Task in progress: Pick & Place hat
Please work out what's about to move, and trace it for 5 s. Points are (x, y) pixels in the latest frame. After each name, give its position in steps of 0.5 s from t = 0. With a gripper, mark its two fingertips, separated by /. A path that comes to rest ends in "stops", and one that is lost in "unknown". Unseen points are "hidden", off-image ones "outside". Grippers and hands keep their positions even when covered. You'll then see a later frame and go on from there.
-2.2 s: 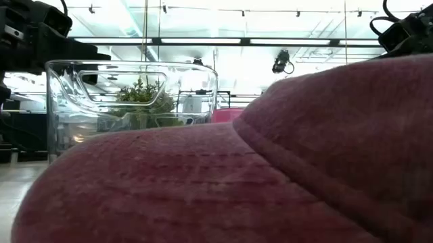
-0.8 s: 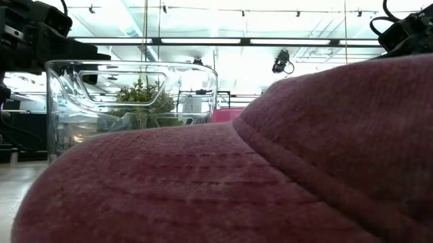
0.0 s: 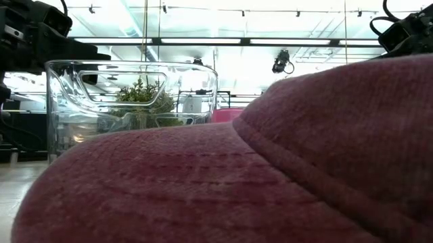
robot's right gripper: (359, 68)/(346, 78) (359, 68)/(346, 78) (359, 66)/(345, 74) outside outside outside (336, 23)/(335, 27) (328, 70)/(324, 66) (334, 105)/(329, 100) (338, 128)/(332, 123) (338, 131)/(330, 125)

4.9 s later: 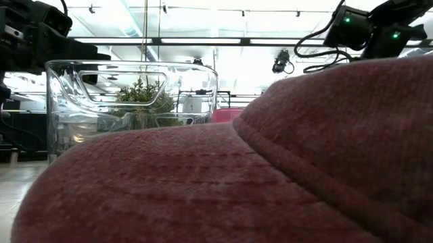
dark olive cap: hidden hidden hidden hidden hidden hidden hidden (283, 42) (275, 51) (265, 78) hidden
pink container: (238, 132) (238, 132) (238, 132) (238, 132) (238, 132) (238, 132) (238, 132) (238, 132) (238, 132) (240, 132) (248, 132)
robot's right gripper: (340, 132)/(332, 125) (338, 137)/(330, 132) (337, 146)/(331, 141) (335, 149)/(330, 144) (329, 156)/(328, 156) (319, 123)/(319, 122) (305, 81)/(305, 81) (298, 46)/(298, 46) (296, 64)/(296, 64) (289, 105)/(289, 105) (285, 137)/(286, 137)

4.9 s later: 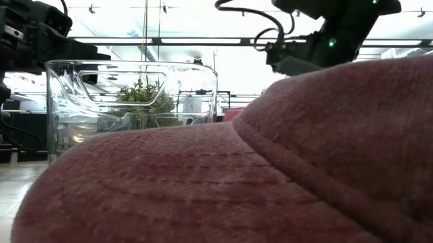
robot's right gripper: (286, 137)/(286, 136) (261, 122)/(263, 122) (251, 96)/(256, 97) (258, 117)/(259, 111) (255, 125)/(250, 119) (254, 138)/(250, 132) (253, 157)/(249, 152) (253, 149)/(253, 149) (264, 113)/(264, 113) (276, 97)/(276, 97) (278, 67)/(278, 67)

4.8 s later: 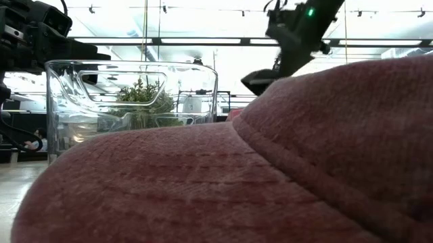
dark olive cap: (272, 91) (272, 84) (275, 82) (281, 86) hidden hidden hidden hidden hidden hidden hidden
clear plastic bin: (131, 116) (131, 116) (131, 116) (131, 116) (131, 116) (130, 116) (128, 116) (123, 117) stops
pink container: (250, 132) (250, 132) (250, 132) (250, 132) hidden hidden (240, 134) (235, 134) stops
robot's right gripper: (279, 80)/(279, 80) (276, 71)/(276, 71) (274, 74)/(274, 74) (286, 84)/(286, 84) (292, 143)/(292, 143) (275, 154)/(275, 154) (255, 151)/(257, 151) (245, 144)/(250, 145) (244, 136)/(253, 138) (243, 94)/(252, 99) (270, 42)/(276, 53)

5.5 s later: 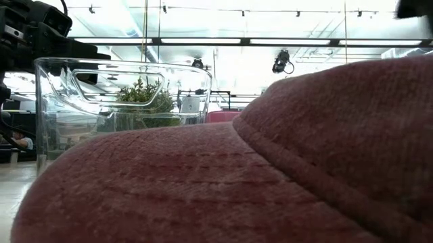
maroon cap: hidden hidden hidden hidden hidden hidden hidden (397, 59) (289, 39) (231, 51) (173, 63)
robot's right gripper: outside outside outside outside outside outside outside outside outside (188, 13)/(188, 13) (171, 35)/(171, 35)

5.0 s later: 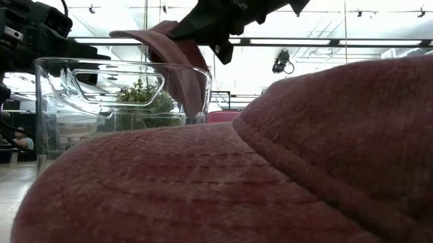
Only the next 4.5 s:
maroon cap: (173, 63) (173, 65) (135, 116) (129, 124) stops
robot's right gripper: (171, 35)/(171, 35) (170, 37)/(170, 39) (167, 32)/(169, 43) (166, 33)/(169, 48) (158, 31)/(162, 43) (169, 53)/(172, 63) (187, 28)/(189, 43) outside outside/(272, 17) (294, 93)/(263, 102)

